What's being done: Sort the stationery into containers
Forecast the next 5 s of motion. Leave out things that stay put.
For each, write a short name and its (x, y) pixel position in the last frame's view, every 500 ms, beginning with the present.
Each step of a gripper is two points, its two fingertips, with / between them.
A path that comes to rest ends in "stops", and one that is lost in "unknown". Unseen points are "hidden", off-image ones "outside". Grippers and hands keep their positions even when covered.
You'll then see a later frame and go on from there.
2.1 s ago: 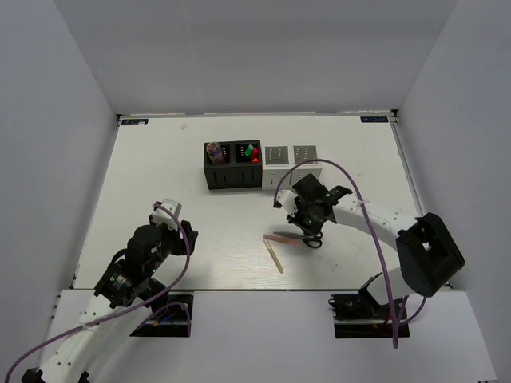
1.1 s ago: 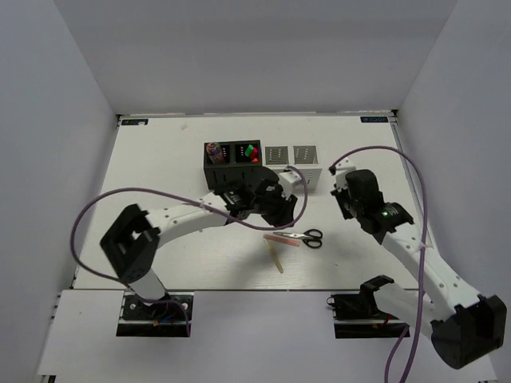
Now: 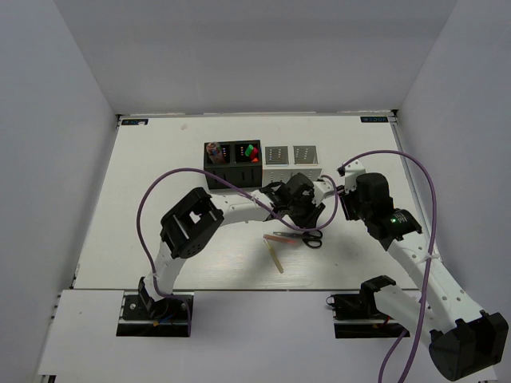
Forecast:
black-handled scissors: (301, 238) (301, 238) (301, 237) (301, 236) (301, 232) (279, 226) (273, 206) (279, 175) (280, 121) (282, 119) (283, 127)
robot's left gripper: (310, 221)/(316, 227) (310, 222)/(315, 228) (312, 225)/(317, 232) (309, 222)/(314, 229) (310, 223)/(310, 223) (287, 212)/(287, 212) (276, 195)/(276, 195) (282, 164)/(282, 164) (278, 100)/(278, 100) (283, 101)/(283, 101) (282, 115)/(282, 115)
robot's right gripper: (345, 204)/(355, 200) (344, 205)/(355, 200) (344, 205)/(355, 200) (344, 205)/(357, 200) (341, 207)/(360, 199) (337, 208)/(361, 197) (336, 208)/(360, 198) (335, 208)/(360, 198) (335, 210)/(354, 201) (343, 208)/(343, 208) (342, 208)/(342, 208)

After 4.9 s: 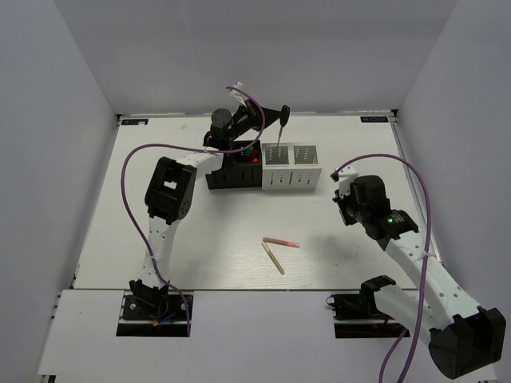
black-handled scissors: (283, 124) (283, 134) (284, 145) (284, 156) stops
pink pen: (281, 243) (281, 243) (281, 243) (281, 243) (281, 243) (281, 243) (281, 243) (281, 243) (281, 242) (282, 241) (281, 231)
robot's left gripper: (282, 112)/(282, 112) (284, 123)/(284, 123) (287, 135)/(288, 136) (285, 135)/(290, 137) (293, 136)/(295, 138) (263, 235)/(264, 236) (273, 229)/(278, 242) (283, 236)/(286, 248) (284, 232)/(287, 245) (285, 235)/(287, 243) (286, 235)/(286, 237)
robot's right gripper: (342, 208)/(342, 208) (342, 208)/(342, 208) (342, 208)/(342, 208) (341, 208)/(341, 208) (336, 210)/(336, 210) (321, 228)/(332, 215) (323, 227)/(333, 216) (326, 229)/(336, 217) (327, 231)/(338, 220) (327, 231)/(338, 220) (325, 235)/(341, 217)

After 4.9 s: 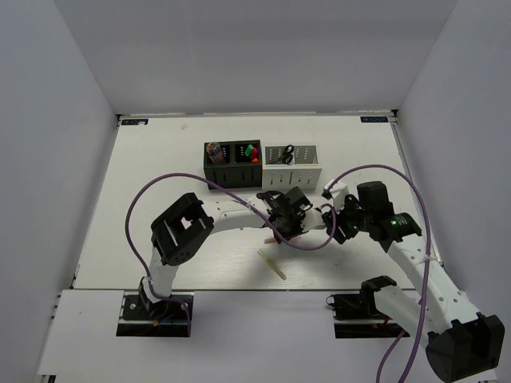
pink pen: (283, 239) (277, 202) (284, 164) (308, 135) (311, 137) (310, 142) (309, 147) (309, 153) (308, 158) stops
robot's left gripper: (286, 238)/(287, 240) (268, 212)/(269, 213) (285, 168)/(287, 169) (311, 125)/(312, 126) (314, 134)/(315, 135) (313, 139)/(314, 140) (310, 140)/(314, 143) (311, 137)/(311, 137) (253, 188)/(269, 187) (250, 234)/(262, 229) (254, 252)/(263, 248)
robot's right gripper: (327, 232)/(338, 219) (326, 232)/(339, 219) (327, 231)/(336, 220) (325, 232)/(334, 221) (323, 235)/(335, 220) (323, 238)/(336, 220) (322, 238)/(336, 220) (328, 230)/(329, 228) (334, 227)/(334, 227) (337, 224)/(338, 224) (338, 224)/(339, 223)

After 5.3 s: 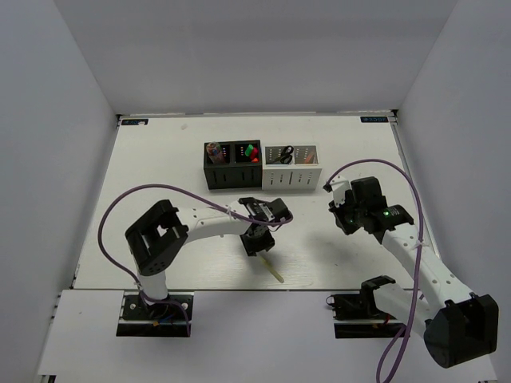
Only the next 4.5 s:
yellow pen: (269, 267) (268, 270) (263, 267) (266, 237) (298, 176) (308, 154) (306, 154) (304, 156) stops
robot's left gripper: (255, 254)/(265, 250) (255, 260)/(263, 257) (256, 260)/(258, 259) (260, 224)/(262, 224) (303, 154)/(305, 154) (321, 140)/(323, 142) (317, 129)/(319, 130) (315, 129)/(317, 130) (303, 133)/(323, 143) (264, 145)/(288, 157)
robot's right gripper: (338, 223)/(339, 223) (338, 223)/(339, 222) (333, 226)/(345, 217) (332, 226)/(346, 216) (338, 221)/(338, 221) (337, 222)/(337, 222) (336, 222)/(336, 222) (334, 225)/(338, 221) (325, 232)/(343, 216) (325, 223)/(346, 210)

